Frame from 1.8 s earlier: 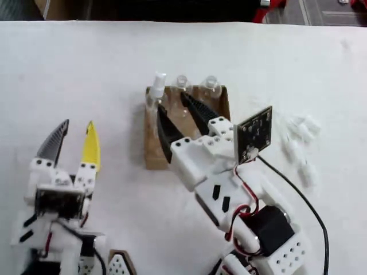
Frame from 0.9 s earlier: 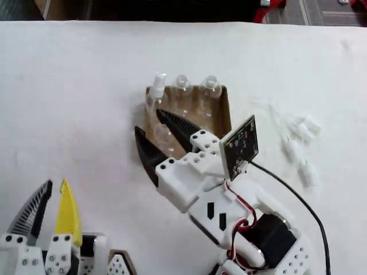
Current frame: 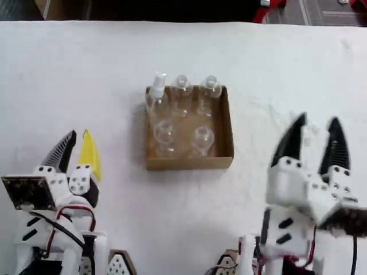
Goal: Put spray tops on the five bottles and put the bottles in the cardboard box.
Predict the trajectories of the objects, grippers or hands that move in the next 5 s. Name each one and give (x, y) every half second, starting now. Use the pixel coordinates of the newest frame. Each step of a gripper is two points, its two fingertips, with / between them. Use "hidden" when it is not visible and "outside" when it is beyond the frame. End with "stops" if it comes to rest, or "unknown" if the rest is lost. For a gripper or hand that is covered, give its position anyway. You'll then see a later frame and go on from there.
white spray top: (298, 129) (298, 129) (298, 129) (298, 129) (298, 129) (298, 129) (298, 129) (298, 129) (298, 129) (300, 127) (305, 124)
white spray top: (307, 123) (307, 123) (307, 123) (307, 123) (307, 123) (307, 123) (307, 123) (307, 123) (307, 123) (308, 120) (310, 115)
left gripper: (74, 130)/(86, 129) (77, 112)/(91, 112) (85, 116)/(98, 116) (93, 119)/(106, 120) (102, 123)/(113, 124) stops
right gripper: (304, 113)/(335, 117) (300, 148)/(325, 157) (299, 150)/(323, 159) (297, 152)/(321, 160) (296, 154)/(319, 162) (300, 160)/(320, 168) (307, 162)/(324, 170) (311, 163)/(326, 171) (311, 160)/(327, 168) (313, 160)/(329, 168) (317, 160)/(331, 168)

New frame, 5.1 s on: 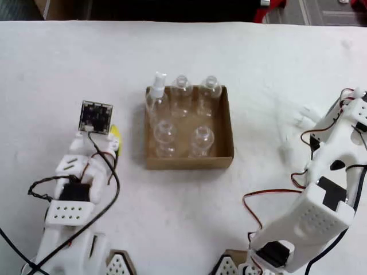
white spray top: hidden hidden hidden hidden hidden hidden hidden hidden (184, 27) (204, 21) (209, 25)
right gripper: (317, 159)/(333, 166) (319, 160)/(332, 156) (320, 167)/(328, 158) (318, 170)/(324, 163) (319, 153)/(325, 148) (324, 106)/(332, 104) (329, 58)/(339, 61) (226, 37)/(241, 35) (173, 20)/(191, 16) (195, 14)/(212, 13) (202, 18)/(216, 19)

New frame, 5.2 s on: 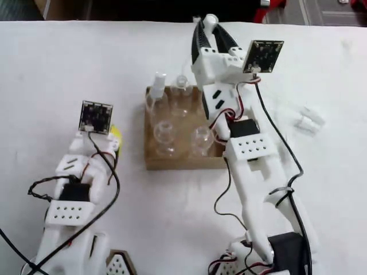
white spray top: (208, 27) (206, 30) (194, 46) (190, 52) (187, 60) (188, 68) (190, 72) (189, 74) (187, 76) (185, 77) (185, 78)
right gripper: (200, 20)/(214, 21) (198, 22)/(212, 23) (186, 40)/(200, 40) (182, 46)/(196, 46) (178, 54)/(192, 54) (179, 60)/(195, 58) (180, 62)/(198, 60) (200, 68)/(221, 68) (233, 77)/(259, 79) (266, 85)/(296, 91) (274, 104)/(304, 110)

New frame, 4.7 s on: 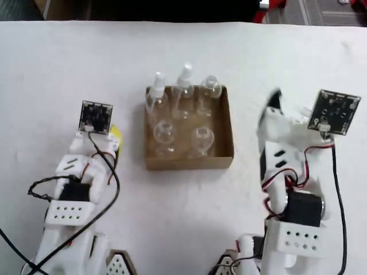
right gripper: (279, 89)/(311, 95) (271, 115)/(299, 121) (265, 134)/(283, 139) (264, 133)/(272, 136) (264, 133)/(268, 135) (264, 133)/(268, 135) (264, 133)/(268, 135) (264, 133)/(268, 135) (243, 132)/(247, 133) (241, 130)/(245, 132) (248, 131)/(253, 132)

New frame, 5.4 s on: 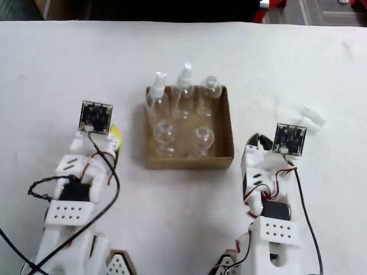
white spray top: (305, 124) (305, 124) hidden hidden hidden hidden hidden (290, 129) (290, 129) hidden hidden
white spray top: (310, 115) (310, 115) hidden hidden hidden hidden hidden (296, 121) (296, 121) hidden hidden
right gripper: (257, 133)/(261, 135) (278, 132)/(282, 134) (284, 114)/(288, 115) (292, 116)/(299, 119) (300, 117)/(313, 123) (301, 118)/(313, 124) (302, 119)/(314, 125) (300, 120)/(311, 126) (310, 105)/(320, 110) (303, 104)/(313, 107) (289, 112)/(300, 111)

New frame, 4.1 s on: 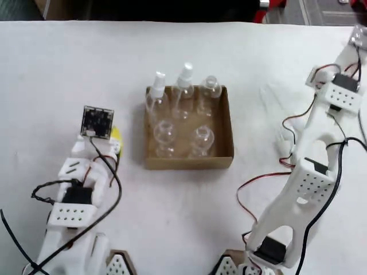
white spray top: (290, 129) hidden hidden hidden hidden hidden hidden hidden hidden (298, 185) (299, 185)
left gripper: (102, 124)/(114, 125) (105, 124)/(117, 126) (108, 124)/(120, 126) (111, 124)/(123, 127) stops
right gripper: (314, 99)/(324, 104) (300, 106)/(311, 108) (286, 113)/(297, 111) (272, 121)/(284, 115) (282, 117)/(295, 113) (283, 120)/(295, 115) (284, 124)/(294, 118) (282, 134)/(289, 127) (279, 164)/(287, 158) (276, 173)/(289, 168) (287, 147)/(302, 139)

